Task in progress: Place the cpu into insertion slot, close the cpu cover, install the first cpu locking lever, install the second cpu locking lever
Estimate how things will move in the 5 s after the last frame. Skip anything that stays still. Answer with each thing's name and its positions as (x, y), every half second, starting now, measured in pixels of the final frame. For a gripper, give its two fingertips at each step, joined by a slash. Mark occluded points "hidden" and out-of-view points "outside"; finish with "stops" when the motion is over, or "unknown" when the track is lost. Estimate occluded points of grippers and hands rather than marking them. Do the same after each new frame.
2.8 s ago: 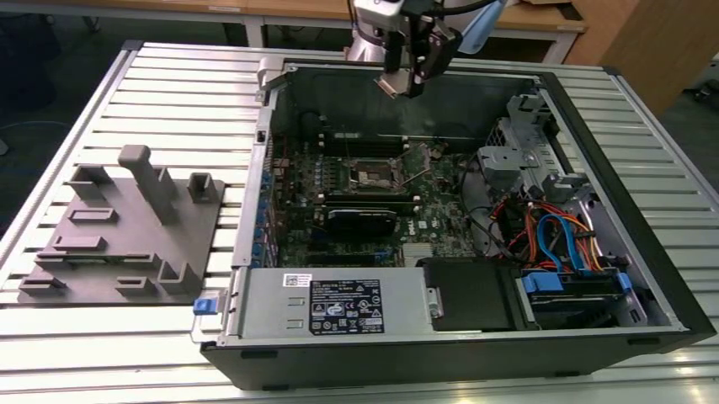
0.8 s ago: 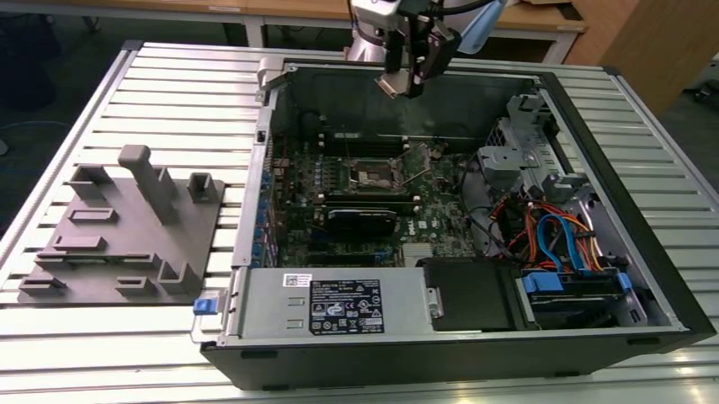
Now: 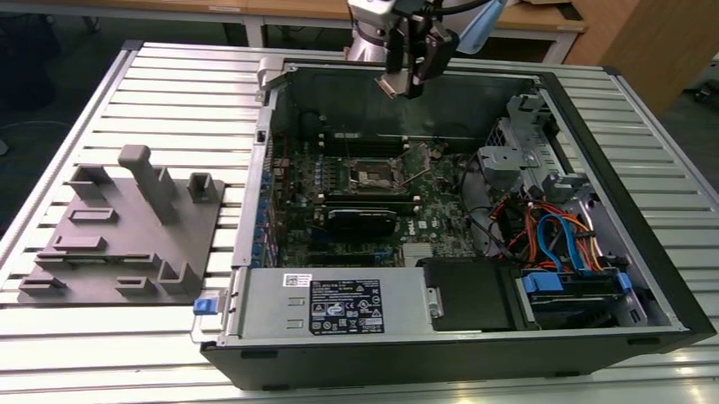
silver CPU chip: (398, 83) (398, 84) (399, 84) (399, 84) (400, 85) (401, 86) (401, 87) (397, 91) (394, 95) (391, 100) (390, 103)
gripper: (408, 105)/(392, 85) (408, 106)/(393, 85) (407, 107)/(394, 86) (407, 108)/(395, 87) (406, 109)/(397, 87) (405, 110)/(398, 89) (404, 111)/(399, 89) (403, 114)/(397, 92) (398, 118)/(393, 96) (395, 123)/(390, 101) (394, 128)/(389, 106)

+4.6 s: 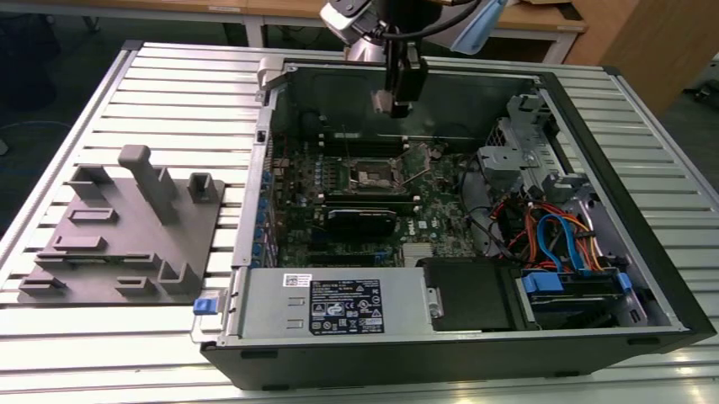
silver CPU chip: (391, 101) (390, 104) (390, 107) (389, 108) (389, 109) (389, 111) (388, 117) (388, 120) stops
gripper: (395, 124)/(390, 102) (393, 129)/(389, 107) (393, 130)/(389, 108) (392, 130)/(388, 109) (392, 130)/(388, 109) (391, 133)/(388, 111) (390, 137)/(387, 116) (390, 142)/(386, 120) stops

